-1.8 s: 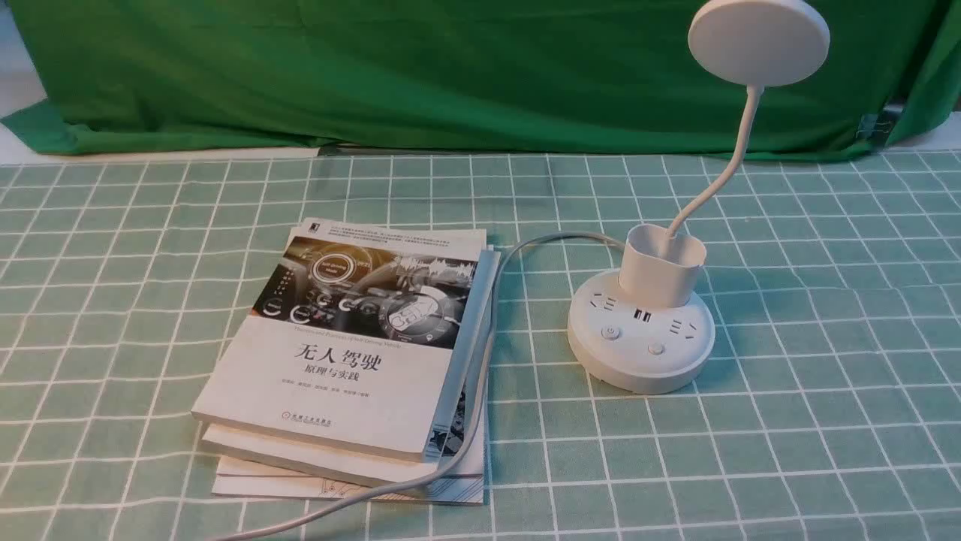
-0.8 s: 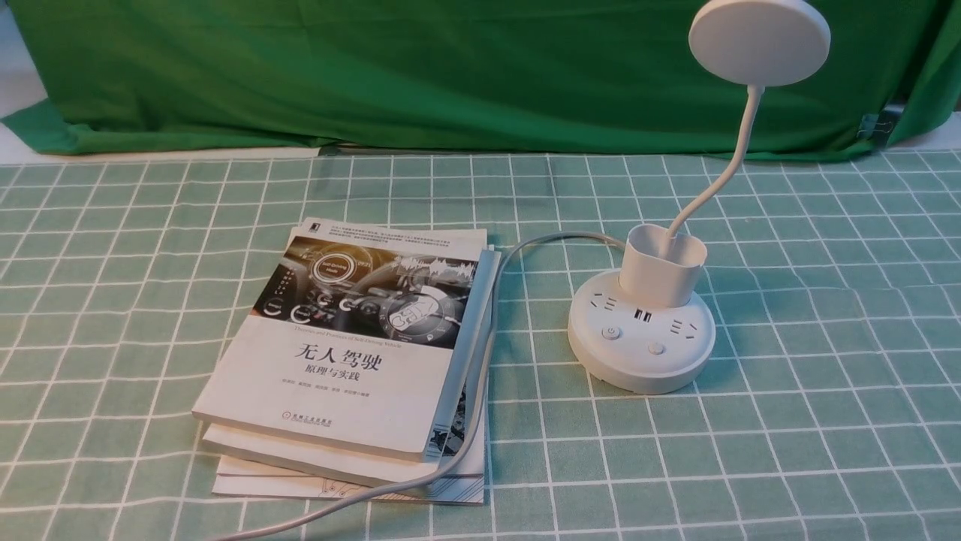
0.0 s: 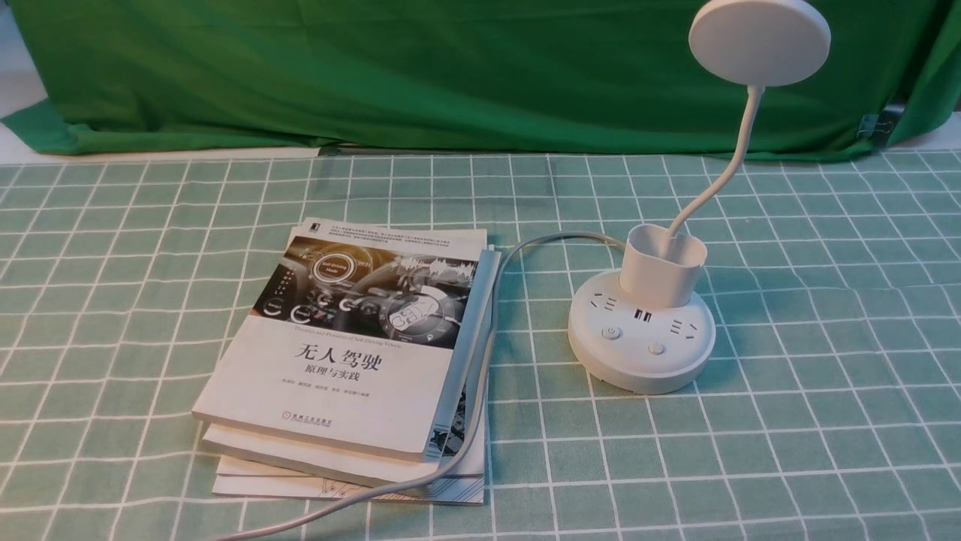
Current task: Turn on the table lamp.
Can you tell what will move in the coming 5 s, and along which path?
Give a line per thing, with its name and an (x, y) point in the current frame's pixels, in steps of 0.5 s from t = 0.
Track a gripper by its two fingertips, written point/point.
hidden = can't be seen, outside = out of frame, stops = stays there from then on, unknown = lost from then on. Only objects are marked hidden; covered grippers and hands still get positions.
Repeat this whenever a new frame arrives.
robot's right gripper: outside outside (841, 335)/(846, 333) (732, 378)/(736, 376) (672, 340)/(675, 339) (667, 340)/(670, 339) (658, 338)/(661, 337) (658, 331)/(661, 330) (657, 333)/(660, 332) (656, 335)/(659, 334) (657, 342)/(660, 340)

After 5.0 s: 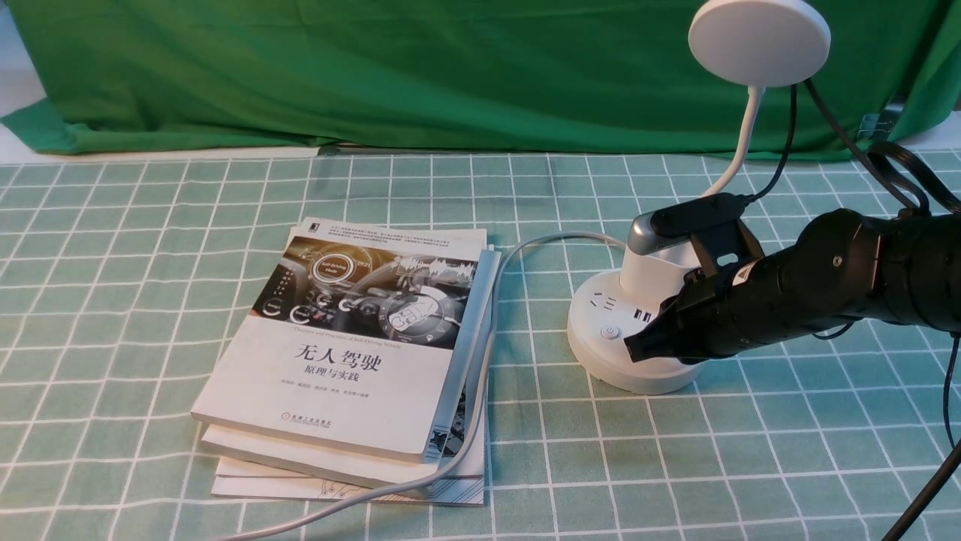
robot's right gripper: (657, 342)/(660, 340) (659, 350)/(661, 349) (656, 353)/(659, 352) (689, 281)/(693, 279) (832, 302)/(840, 299) outside outside outside stops

